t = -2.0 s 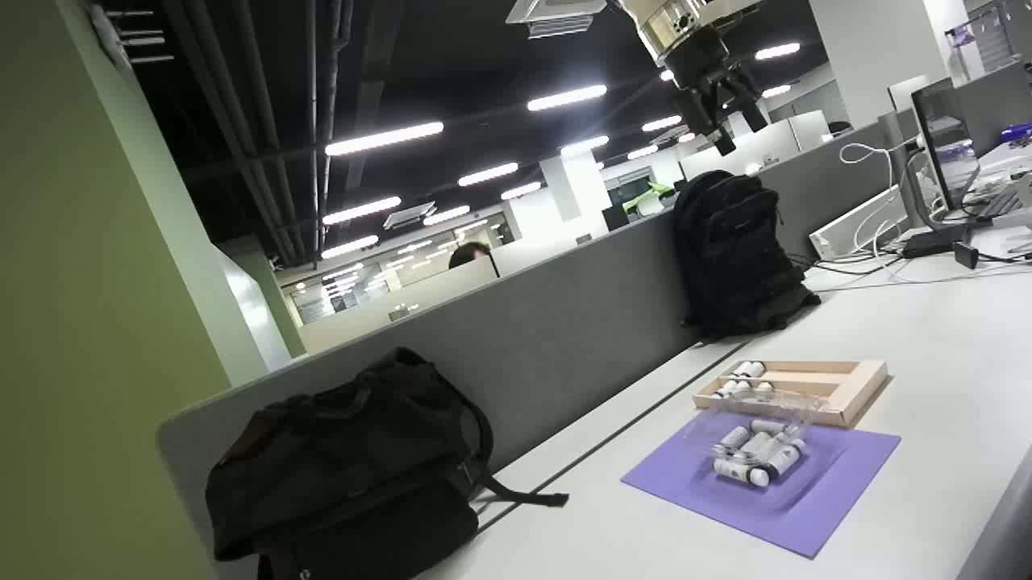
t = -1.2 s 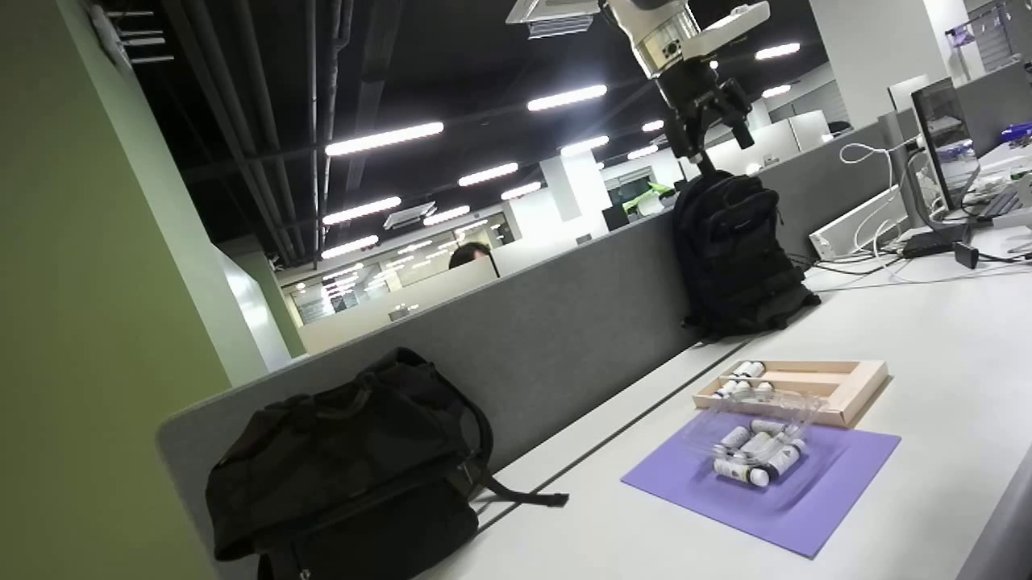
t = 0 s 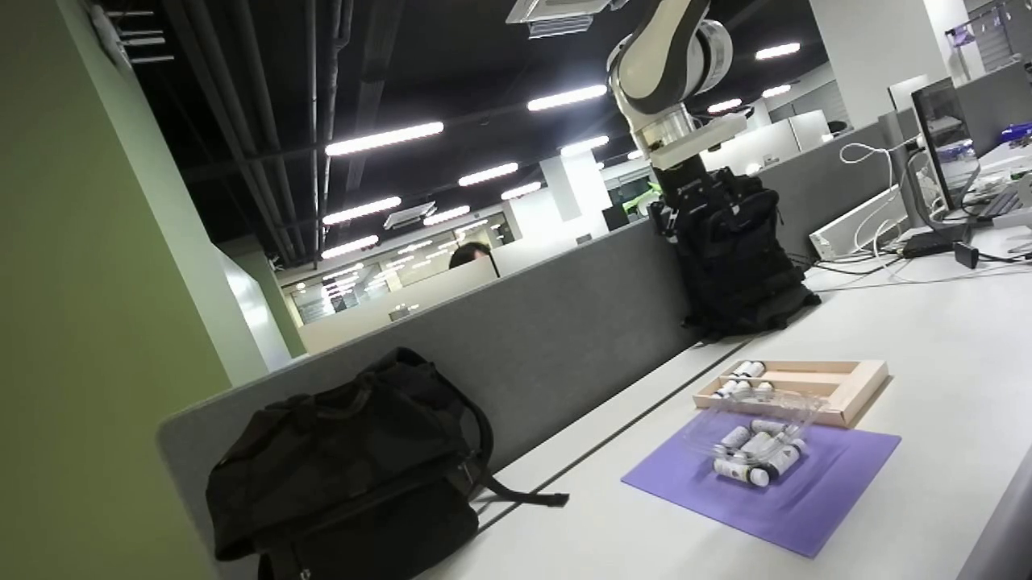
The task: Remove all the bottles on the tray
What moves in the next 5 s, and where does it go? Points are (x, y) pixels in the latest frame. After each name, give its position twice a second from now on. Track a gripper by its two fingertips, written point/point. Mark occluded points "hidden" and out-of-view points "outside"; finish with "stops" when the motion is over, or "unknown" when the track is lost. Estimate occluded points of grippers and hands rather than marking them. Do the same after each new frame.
gripper: (731, 230)/(685, 252) (740, 276)/(689, 285) (737, 279)/(686, 288) (738, 304)/(688, 305) (737, 335)/(692, 330) (758, 362)/(714, 359) (760, 368)/(715, 366) (780, 384)/(733, 383) (786, 393)/(739, 393) (782, 401)/(748, 402) (769, 401)/(751, 401)

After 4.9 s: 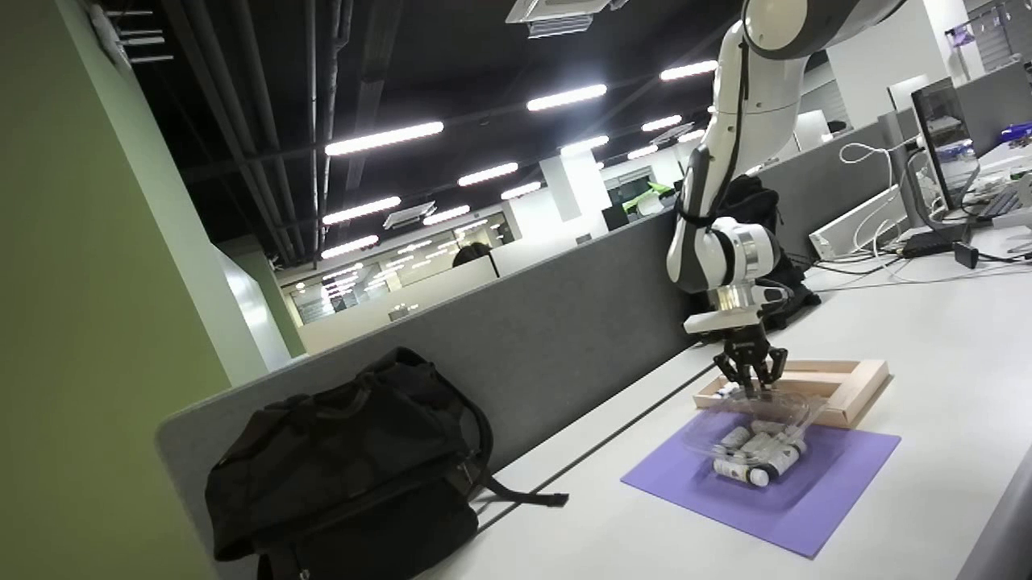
small white bottle: (759, 392) (744, 384) (710, 377) (680, 404) (678, 426) stops
gripper: (770, 401)/(751, 401) (755, 387)/(737, 387) (719, 379)/(702, 379) (692, 409)/(674, 407) (687, 430)/(671, 427) (689, 432)/(663, 427) (697, 390)/(659, 383) (724, 382)/(687, 376) (746, 389)/(707, 385) (752, 395)/(723, 393) (750, 396)/(725, 395)

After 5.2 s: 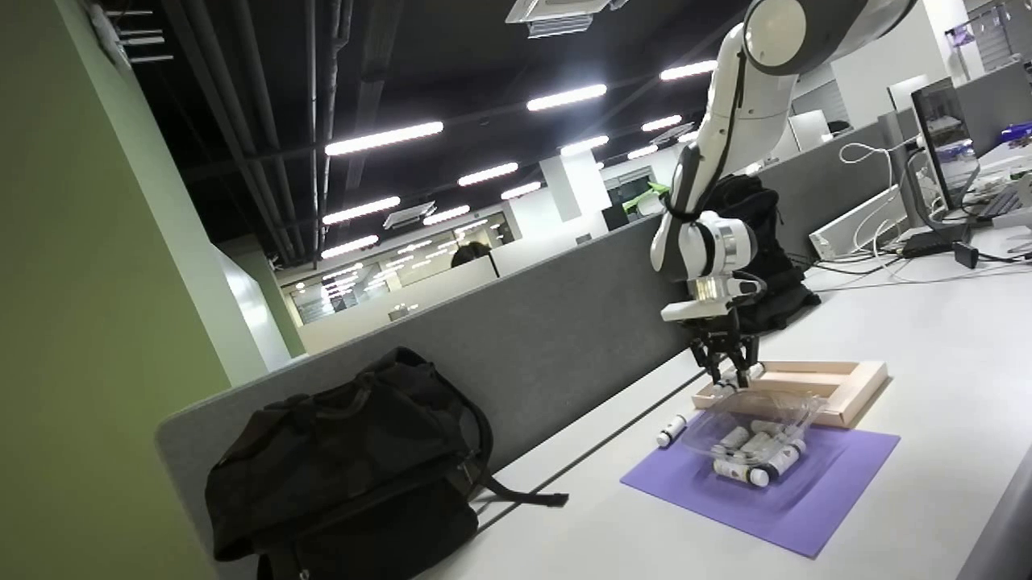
small white bottle: (672, 430) (671, 430) (670, 431) (669, 432) (670, 431) (663, 430) (643, 429) (622, 427) stops
small white bottle: (722, 385) (702, 376) (694, 393) (691, 416) (690, 428) stops
small white bottle: (734, 387) (714, 377) (706, 394) (704, 417) (708, 428) stops
gripper: (743, 386)/(718, 385) (722, 369)/(696, 369) (710, 397)/(683, 397) (714, 417)/(685, 417) (722, 417)/(679, 416) (723, 390)/(679, 388) (745, 360)/(704, 357) (755, 359)/(716, 355) (764, 366)/(725, 362) stops

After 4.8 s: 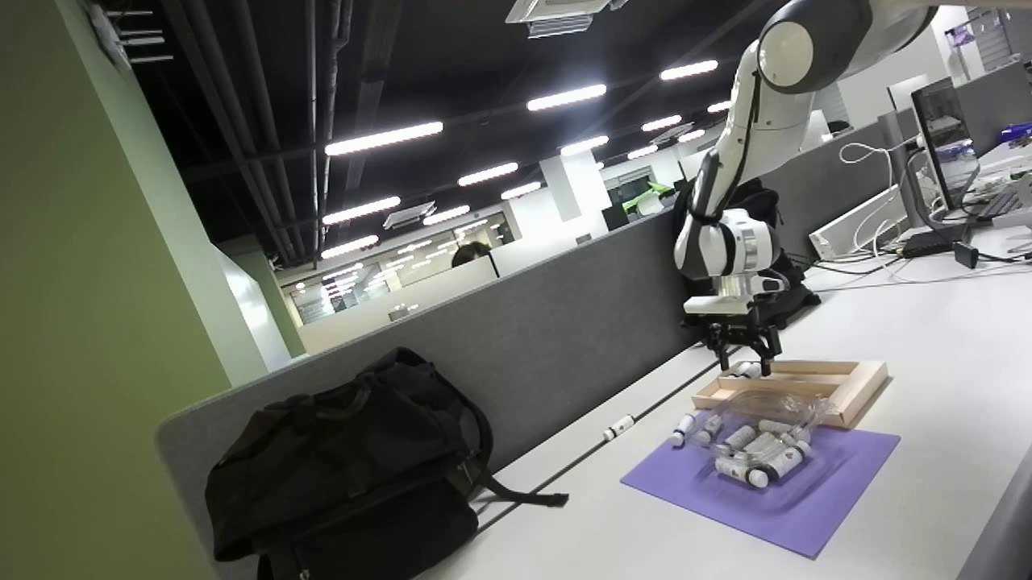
small white bottle: (740, 371) (740, 371) (740, 371) (740, 370) (745, 368) (751, 358) (766, 335) (801, 328) (818, 338) (819, 349) (818, 353)
small white bottle: (753, 371) (754, 371) (755, 371) (756, 370) (758, 368) (761, 358) (776, 335) (812, 328) (829, 338) (832, 348) (832, 351)
gripper: (765, 374)/(727, 369) (764, 374)/(726, 369) (765, 374)/(727, 369) (775, 376)/(735, 372) (779, 380)/(744, 377) (771, 379)/(752, 377) (777, 358)/(777, 358) (820, 350)/(820, 350) (844, 359)/(829, 358) (853, 356)/(818, 353) (858, 354)/(813, 351)

